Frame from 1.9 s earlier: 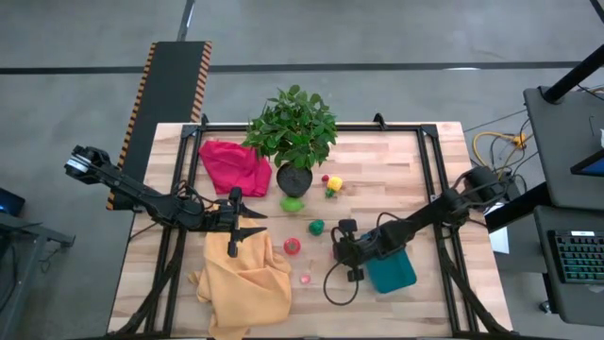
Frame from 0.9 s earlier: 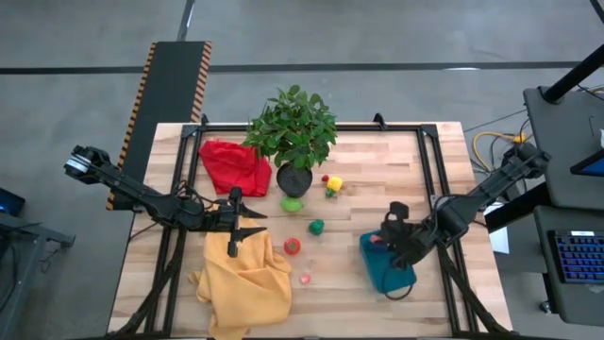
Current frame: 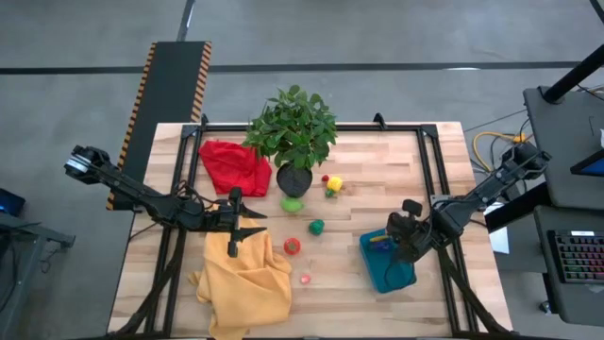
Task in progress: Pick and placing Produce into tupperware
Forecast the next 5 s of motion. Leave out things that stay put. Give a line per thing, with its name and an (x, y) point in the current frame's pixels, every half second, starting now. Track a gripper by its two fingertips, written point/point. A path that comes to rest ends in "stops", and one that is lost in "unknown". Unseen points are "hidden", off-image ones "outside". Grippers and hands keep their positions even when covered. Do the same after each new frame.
robot's right gripper: (388, 233)/(389, 230) (389, 235)/(389, 231) (389, 236)/(390, 230) (388, 240)/(390, 232) (383, 244)/(384, 235) (364, 260)/(362, 250) (342, 280)/(337, 263) (317, 282)/(313, 268) (308, 289)/(303, 275) (308, 284)/(303, 270) (306, 280)/(304, 272)

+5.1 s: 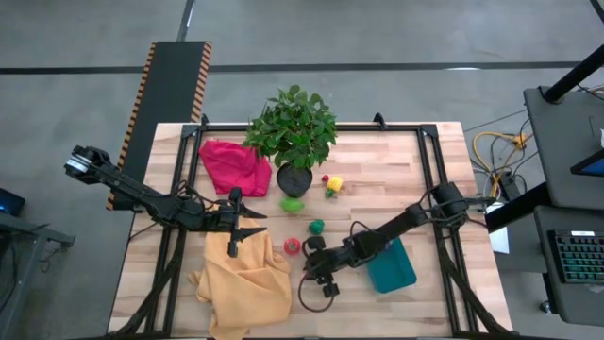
small pink toy peach: (306, 277) (307, 274) (324, 258) (359, 233) (381, 227) (384, 230) (385, 233) (383, 237) (381, 239) (380, 240) (372, 239)
robot's right gripper: (306, 280)/(304, 272) (306, 277)/(305, 274) (319, 255)/(318, 252) (359, 233)/(359, 229) (380, 229)/(381, 226) (386, 233)/(386, 231) (387, 235)/(388, 232) (385, 240)/(386, 237) (383, 242)/(383, 239) (381, 244)/(382, 238) (373, 252)/(373, 241)

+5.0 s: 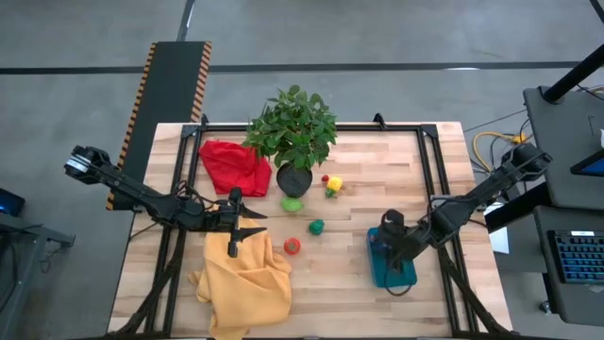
robot's right gripper: (373, 252)/(373, 241) (360, 262)/(356, 251) (360, 261)/(356, 250) (354, 255)/(349, 233) (345, 243)/(339, 221) (327, 246)/(319, 227) (320, 239)/(312, 222) stops

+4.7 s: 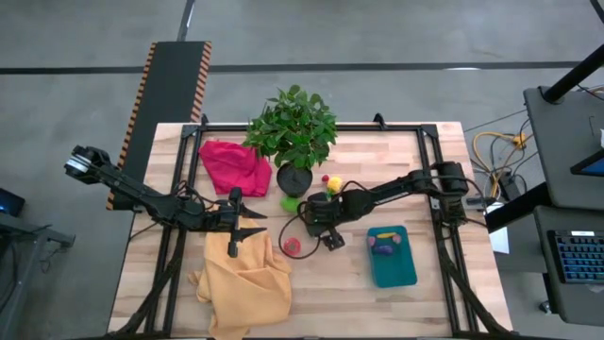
robot's right gripper: (320, 238)/(312, 218) (319, 236)/(313, 220) (318, 234)/(313, 222) (318, 233)/(313, 221) (320, 225)/(317, 213) (351, 224)/(349, 210) (382, 233)/(381, 220) (387, 244)/(386, 231) (384, 246)/(384, 234) (382, 248)/(382, 235) (380, 251)/(379, 235)

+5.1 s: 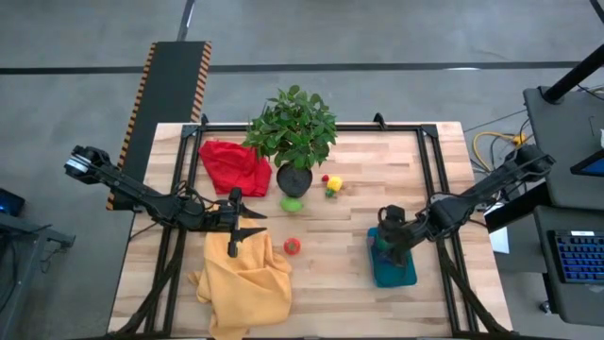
robot's left gripper: (267, 218)/(267, 228) (267, 218)/(267, 228) (267, 218)/(267, 228) (267, 218)/(267, 227) (267, 217)/(267, 227) (267, 217)/(267, 227) (267, 218)/(267, 227) (274, 214)/(275, 224) (284, 210)/(286, 219) (290, 217)/(291, 240) (291, 230)/(290, 252)
robot's right gripper: (378, 252)/(377, 235) (356, 249)/(353, 231) (348, 243)/(344, 224) (372, 231)/(370, 225) (369, 198)/(369, 198) (382, 195)/(382, 195) (382, 199)/(382, 199) (385, 197)/(385, 197) (393, 185)/(393, 185) (394, 179)/(394, 179) (394, 177)/(394, 177)

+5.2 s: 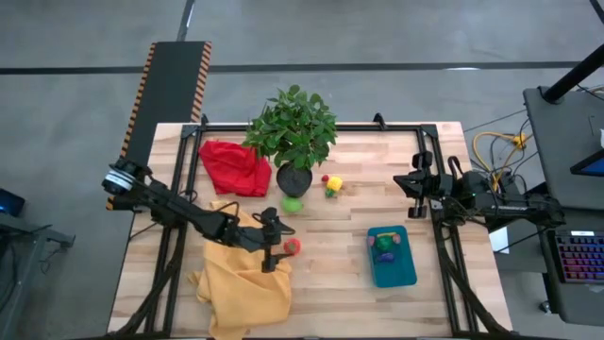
red toy tomato: (292, 246) (292, 246) (292, 246) (292, 246) (292, 246) (292, 246) (292, 246) (291, 247) (292, 247) (303, 245) (316, 241)
robot's left gripper: (294, 232)/(294, 254) (299, 239)/(298, 261) (300, 232)/(299, 254) (297, 230)/(296, 256) (295, 230)/(295, 255) (293, 233)/(292, 257) (295, 236)/(294, 260) (297, 238)/(295, 261) (296, 241)/(294, 256) (301, 240)/(299, 255) (330, 227)/(327, 243)

